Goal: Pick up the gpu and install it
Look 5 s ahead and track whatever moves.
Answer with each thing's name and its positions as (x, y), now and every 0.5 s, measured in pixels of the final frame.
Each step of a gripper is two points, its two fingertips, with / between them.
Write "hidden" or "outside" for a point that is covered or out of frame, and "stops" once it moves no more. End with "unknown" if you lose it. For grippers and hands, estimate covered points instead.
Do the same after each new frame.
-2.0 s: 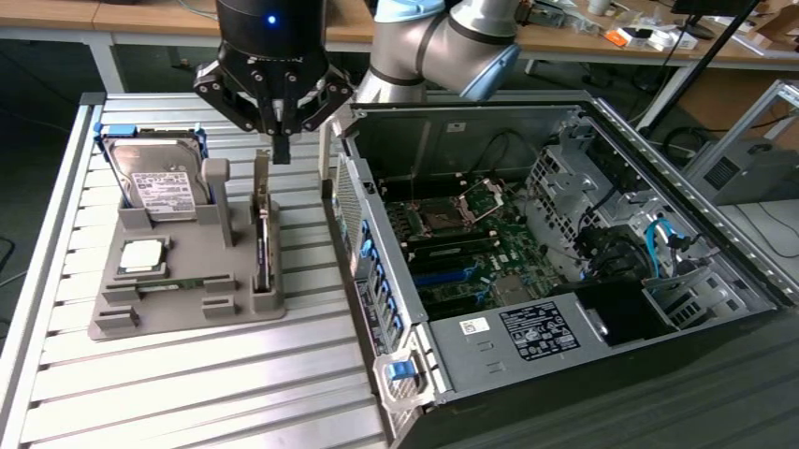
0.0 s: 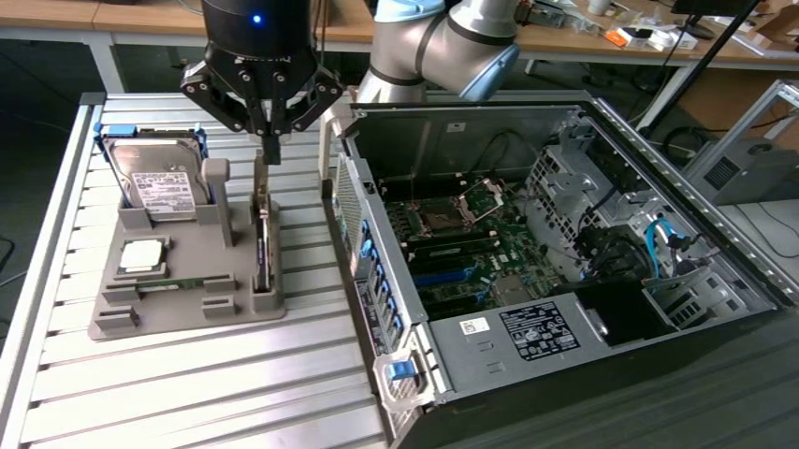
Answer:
gripper: (271, 156)/(270, 156) (285, 156)/(256, 156) (291, 155)/(250, 155) (291, 155)/(250, 156) (290, 161)/(250, 161) (290, 163)/(250, 164) (290, 165)/(250, 166) (290, 167)/(250, 168) stops

